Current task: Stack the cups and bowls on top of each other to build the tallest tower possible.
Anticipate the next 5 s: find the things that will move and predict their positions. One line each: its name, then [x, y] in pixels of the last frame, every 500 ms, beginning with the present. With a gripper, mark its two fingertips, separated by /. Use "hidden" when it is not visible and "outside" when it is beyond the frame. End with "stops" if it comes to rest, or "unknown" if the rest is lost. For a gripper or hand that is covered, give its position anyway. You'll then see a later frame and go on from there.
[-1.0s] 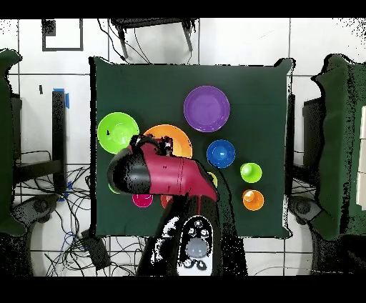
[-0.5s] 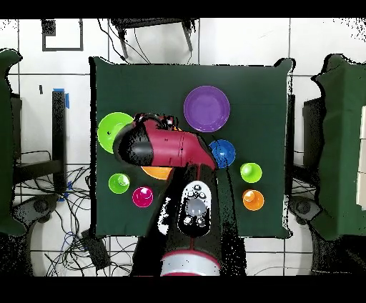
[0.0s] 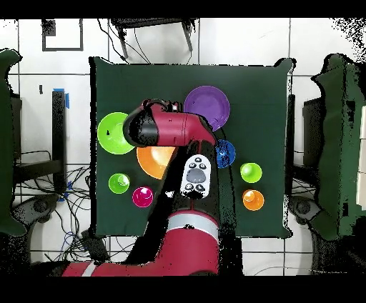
robot gripper: [160, 114]/[176, 115] [168, 111]/[184, 112] [177, 109]/[193, 110] [183, 113]/[198, 115] [184, 116]/[199, 117] [182, 116]/[197, 117] [180, 115]/[195, 116] [178, 114]/[193, 115] [176, 113]/[192, 115] [173, 114]/[189, 115] [168, 116]/[184, 117]

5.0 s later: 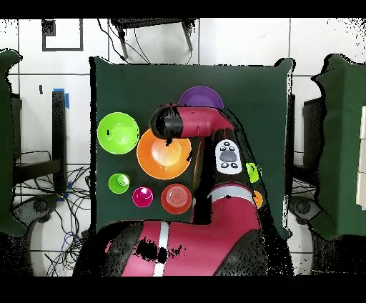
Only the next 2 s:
purple bowl: [201, 109] [201, 109] [201, 108] [205, 106] [222, 107]
robot gripper: [168, 116]/[184, 117] [165, 119]/[180, 118] [167, 121]/[181, 119] [172, 119]/[186, 117] [190, 118]/[204, 117]

